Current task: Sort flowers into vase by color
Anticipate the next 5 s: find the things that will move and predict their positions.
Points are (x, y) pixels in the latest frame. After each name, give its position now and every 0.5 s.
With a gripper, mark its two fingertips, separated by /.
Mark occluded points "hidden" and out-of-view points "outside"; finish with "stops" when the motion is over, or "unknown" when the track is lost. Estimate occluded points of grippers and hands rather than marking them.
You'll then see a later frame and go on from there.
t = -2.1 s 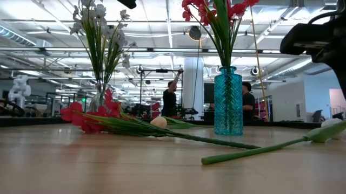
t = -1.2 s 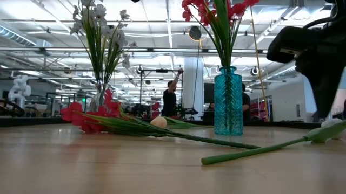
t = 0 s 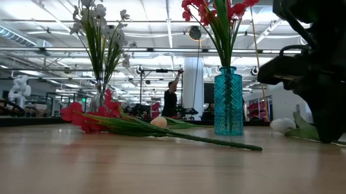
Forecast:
white tulip: (307, 132) (301, 81) (297, 50) hidden hidden hidden hidden hidden hidden (143, 23) (122, 30)
robot's right gripper: (328, 144)/(329, 144) (315, 85)/(315, 85) (311, 36)/(311, 36) outside outside outside outside outside outside outside outside

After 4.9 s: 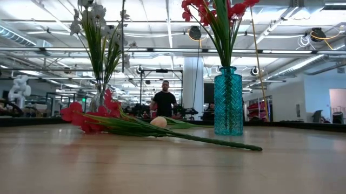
white tulip: (123, 30) (120, 30) (119, 28) (117, 29) (116, 35) (117, 39) (118, 39) (120, 39) (125, 46) stops
robot's left gripper: outside (126, 16)/(126, 15) (126, 14)/(126, 13) (121, 13)/(121, 13) (119, 27)/(119, 26) (119, 35)/(121, 34) (120, 36)/(121, 33) (119, 36)/(121, 33) (123, 11)/(126, 3) outside outside

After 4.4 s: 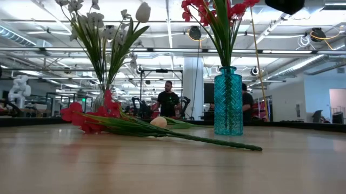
red flower bunch: (143, 125) (143, 125) (143, 125) (143, 125) (143, 125) (140, 125) (151, 90) (186, 35) (215, 42) (256, 42) (307, 15)
robot's right gripper: outside outside (164, 31)/(164, 31) (150, 89)/(159, 92) (143, 115)/(161, 115) (162, 143)/(174, 141) (173, 102)/(173, 102) (221, 48)/(221, 48) (257, 54)/(257, 54) (318, 56)/(318, 56) outside

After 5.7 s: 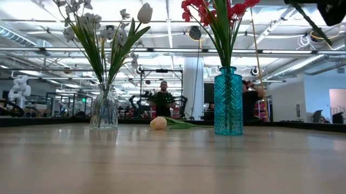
red flower bunch: (305, 15) (305, 16) (296, 16) (265, 13) (246, 12) (234, 16) (229, 28) (225, 40) (223, 46) (222, 48) (222, 50)
robot's right gripper: outside outside outside outside outside (230, 15)/(230, 15) (225, 29)/(225, 29) (222, 45)/(222, 45) (221, 59)/(221, 59) (222, 63)/(222, 64) (229, 54)/(227, 59)

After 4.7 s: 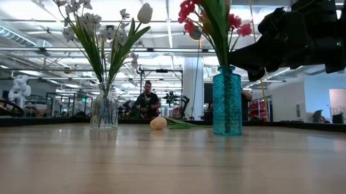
robot's right gripper: (224, 59)/(223, 61) (234, 47)/(230, 53) (248, 39)/(244, 46) (235, 48)/(236, 49) (226, 43)/(227, 44) (202, 38)/(203, 39) (191, 74)/(192, 74) (200, 102)/(200, 103) (186, 99)/(181, 100) (188, 113)/(181, 112) (184, 121)/(179, 120)

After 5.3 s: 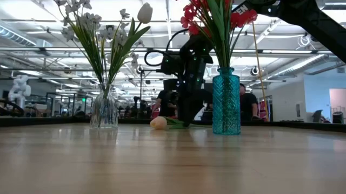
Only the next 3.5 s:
peach tulip: (176, 123) (177, 120) (179, 84) hidden hidden hidden hidden hidden
robot's right gripper: (184, 127)/(180, 126) (184, 126)/(184, 126) (185, 92)/(185, 92) (205, 36)/(205, 36) outside outside outside outside

